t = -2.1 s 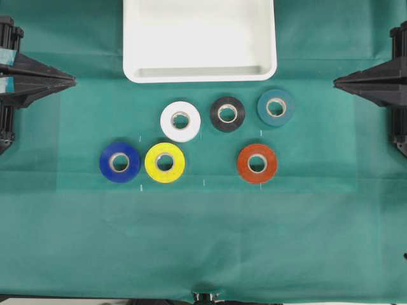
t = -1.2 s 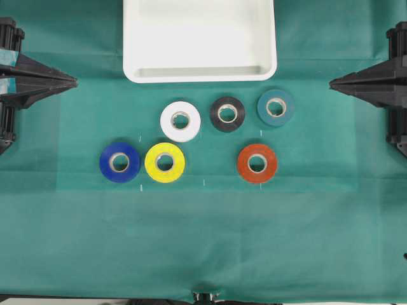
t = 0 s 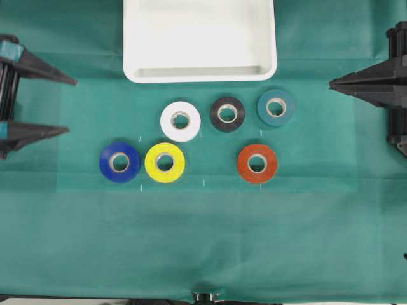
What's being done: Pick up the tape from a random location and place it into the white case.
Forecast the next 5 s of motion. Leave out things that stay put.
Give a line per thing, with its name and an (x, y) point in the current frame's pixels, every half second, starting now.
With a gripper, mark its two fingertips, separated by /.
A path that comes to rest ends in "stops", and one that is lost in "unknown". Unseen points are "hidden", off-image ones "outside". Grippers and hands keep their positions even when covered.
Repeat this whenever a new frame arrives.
robot's left gripper: (78, 77)/(66, 136) (77, 94)/(61, 153) (85, 96)/(69, 155) (129, 103)/(114, 164) (158, 110)/(144, 171) (160, 113)/(147, 173) (163, 123)/(151, 179) (160, 125)/(149, 180) (160, 125)/(149, 180) (160, 124)/(150, 180) (163, 132)/(151, 186)

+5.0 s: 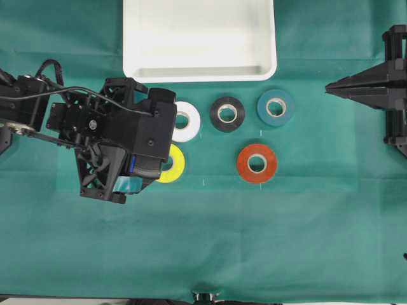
robot's left gripper: (163, 132)/(151, 186) (165, 140)/(154, 189) (166, 149)/(156, 195) (167, 158)/(156, 203) (166, 158)/(156, 200) (167, 154)/(158, 196) (167, 154)/(158, 195) (168, 170)/(166, 180) (168, 170)/(166, 180) stops
robot's right gripper: (338, 94)/(338, 91) (337, 95)/(337, 91) (334, 94)/(334, 91) (332, 93)/(332, 90) stops

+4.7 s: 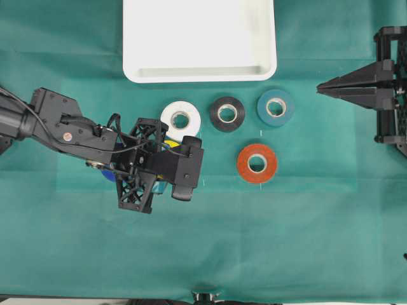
yellow tape roll: (167, 159) (164, 155) (161, 152) (159, 152) (159, 149) (163, 123) (169, 78) (175, 34) (186, 11) (200, 9) (212, 6)
robot's left gripper: (167, 173)/(165, 182) (163, 168)/(161, 179) (157, 163)/(154, 176) (153, 163)/(149, 177) (152, 164)/(148, 178) (156, 106)/(154, 120) (142, 23)/(143, 37) (156, 26)/(157, 38) (207, 17)/(206, 30) (216, 14)/(215, 27) (215, 14)/(214, 27)

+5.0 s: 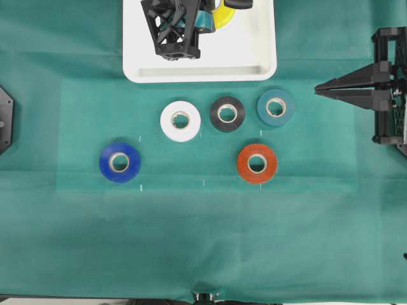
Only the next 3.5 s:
yellow tape roll: (212, 6) (205, 16) (197, 32) (192, 32) (189, 33) (189, 34) (188, 36) (188, 39)
robot's left gripper: (215, 15)/(214, 28) (208, 23)/(207, 36) (201, 41)/(201, 51) (193, 38)/(194, 48) (193, 44)/(194, 54) (193, 44)/(193, 53) (189, 31)/(191, 69) (187, 30)/(190, 69)

